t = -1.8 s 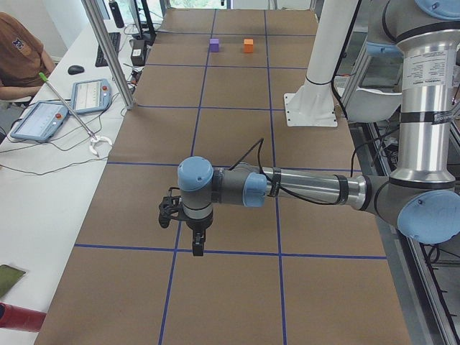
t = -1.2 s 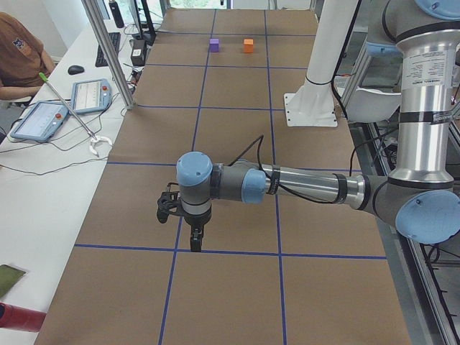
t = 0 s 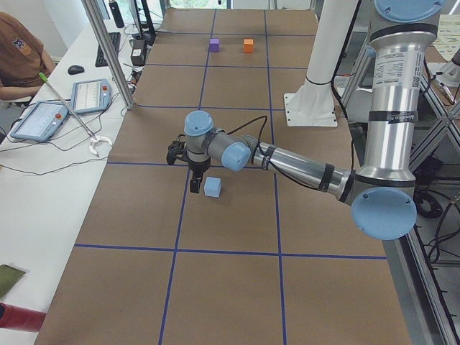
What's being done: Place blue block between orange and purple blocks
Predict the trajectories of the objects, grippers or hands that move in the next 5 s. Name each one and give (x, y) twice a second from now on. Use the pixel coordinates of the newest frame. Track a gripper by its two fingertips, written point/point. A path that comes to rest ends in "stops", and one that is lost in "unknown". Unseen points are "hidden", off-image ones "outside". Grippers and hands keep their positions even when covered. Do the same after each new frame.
light blue block: (213, 187) (213, 187) (213, 187) (213, 187) (213, 187) (211, 175) (212, 150) (214, 123) (217, 99) (218, 101) (220, 103)
robot's left gripper: (195, 193)/(202, 173) (210, 187)/(213, 169) (215, 189)/(218, 173) (213, 196)/(218, 180) (211, 194)/(215, 180) (209, 179)/(211, 169) (203, 136)/(203, 127) (212, 104)/(211, 97) (218, 104)/(218, 97) stops
robot's right gripper: (219, 4)/outside (218, 5)/outside (218, 5)/outside (217, 5)/outside (216, 5)/outside (217, 5)/(217, 0) (216, 5)/outside (212, 3)/outside outside outside (207, 0)/outside

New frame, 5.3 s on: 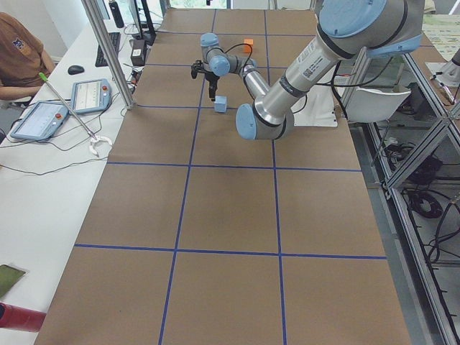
light blue block: (221, 104) (221, 104) (221, 104) hidden hidden hidden hidden hidden (226, 60) (226, 46) (226, 40)
robot's left gripper: (213, 102)/(215, 90) (203, 105)/(204, 92) (196, 130)/(198, 115) (189, 144)/(192, 129) (187, 148)/(191, 133) (187, 152)/(190, 137) (186, 154)/(190, 139) (186, 152)/(190, 137) (185, 153)/(190, 138) (180, 181)/(191, 165) (177, 211)/(190, 193)
robot's right gripper: (208, 6)/(210, 1) (215, 30)/(217, 23) (215, 66)/(217, 57) (213, 90)/(216, 80) (217, 99)/(219, 89) (219, 106)/(221, 95) (219, 109)/(221, 99) (220, 104)/(222, 98) (224, 71)/(225, 65) (225, 46)/(224, 40) (225, 35)/(224, 30)

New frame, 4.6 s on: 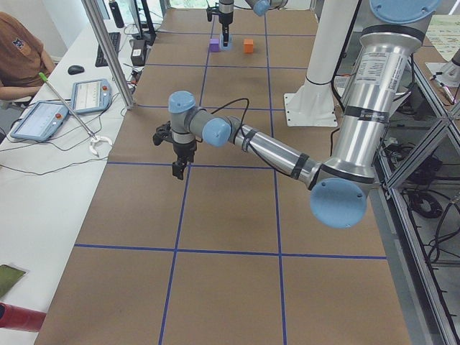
robot's left gripper: (179, 191)/(191, 175) (177, 213)/(189, 194) (173, 220)/(186, 202) (172, 224)/(185, 205) (172, 226)/(184, 208) (172, 227)/(184, 208) (171, 226)/(184, 208) (171, 226)/(184, 207) (171, 228)/(184, 209) (172, 241)/(184, 219) (187, 273)/(200, 248)
robot's right gripper: (224, 42)/(223, 36) (225, 34)/(224, 30) (226, 36)/(226, 32) (228, 42)/(228, 37) (230, 48)/(229, 43) (228, 49)/(228, 44) (230, 48)/(229, 41) (226, 39)/(226, 32) (222, 19)/(221, 14) (223, 6)/outside (221, 3)/outside

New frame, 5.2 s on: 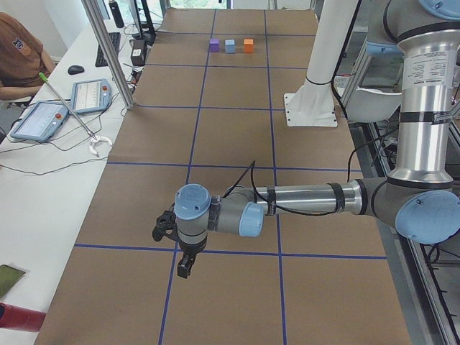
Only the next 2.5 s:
robot's left gripper: (187, 273)/(199, 247) (187, 260)/(196, 234) stops

